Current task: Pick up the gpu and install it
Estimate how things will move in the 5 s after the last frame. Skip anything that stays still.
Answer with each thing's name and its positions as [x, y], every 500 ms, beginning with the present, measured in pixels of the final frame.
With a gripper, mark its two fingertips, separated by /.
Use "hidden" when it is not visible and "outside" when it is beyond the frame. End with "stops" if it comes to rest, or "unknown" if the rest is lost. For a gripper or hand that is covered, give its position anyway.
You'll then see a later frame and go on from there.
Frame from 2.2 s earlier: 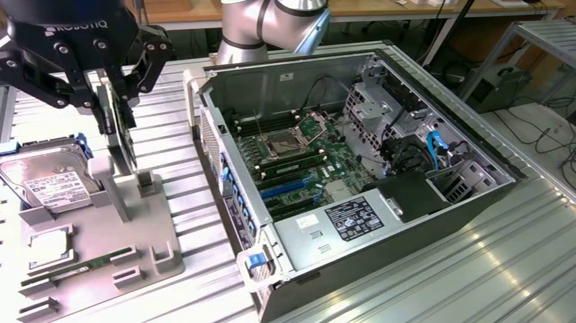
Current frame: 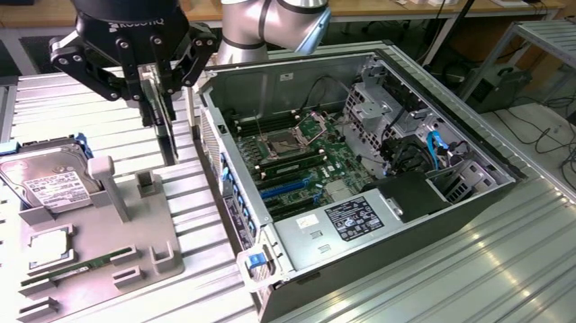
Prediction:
graphics card: [162, 119] [170, 118] [179, 116] [186, 115] [193, 115] [199, 114] [205, 113] [214, 112] [220, 111] [226, 110] [231, 110]
gripper: [168, 116]/[150, 119] [177, 114]/[160, 118] [185, 113]/[169, 116] [192, 112]/[175, 115] [198, 111]/[182, 114] [204, 110]/[188, 113] [210, 109]/[195, 112] [216, 108]/[201, 111] [222, 107]/[207, 110] [227, 106]/[213, 109] [232, 105]/[217, 109]

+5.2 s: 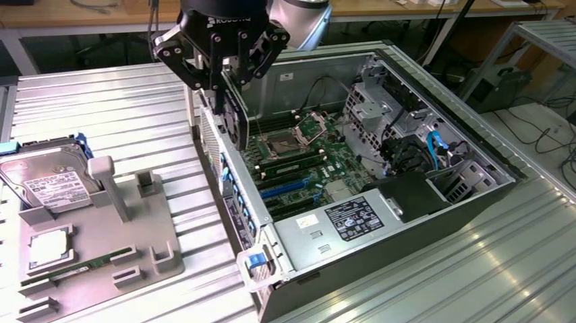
graphics card: [233, 109] [240, 109] [248, 108] [255, 107] [261, 107] [266, 106] [272, 106] [277, 105] [283, 104] [288, 104] [296, 103]
gripper: [234, 105]/[220, 108] [239, 105]/[224, 108] [247, 103]/[233, 106] [256, 102]/[242, 105] [262, 102]/[248, 105] [267, 101]/[254, 104] [271, 100]/[258, 103] [276, 100]/[263, 103] [281, 99]/[268, 102] [286, 99]/[274, 101] [293, 98]/[281, 100]

